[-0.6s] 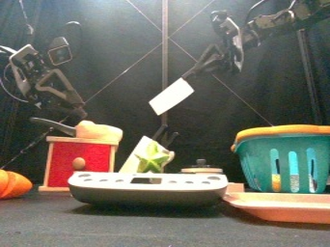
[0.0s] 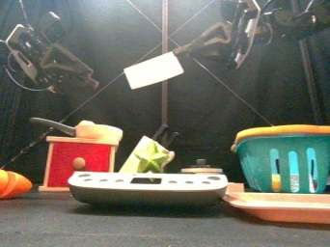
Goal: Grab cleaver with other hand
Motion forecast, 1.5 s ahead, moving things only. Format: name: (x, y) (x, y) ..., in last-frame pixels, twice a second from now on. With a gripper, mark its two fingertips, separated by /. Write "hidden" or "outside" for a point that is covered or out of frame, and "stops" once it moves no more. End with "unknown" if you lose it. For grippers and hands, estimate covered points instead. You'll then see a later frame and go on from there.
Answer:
toy cleaver with white blade: (157, 69) (147, 59) (143, 64) (142, 63)
left gripper: (93, 72)/(98, 85) (106, 60)/(111, 71) (117, 58)/(119, 65) (120, 59)/(121, 61)
right gripper: (173, 52)/(176, 54) (166, 43)/(170, 46) (161, 47)/(165, 50) (160, 46)/(163, 49)

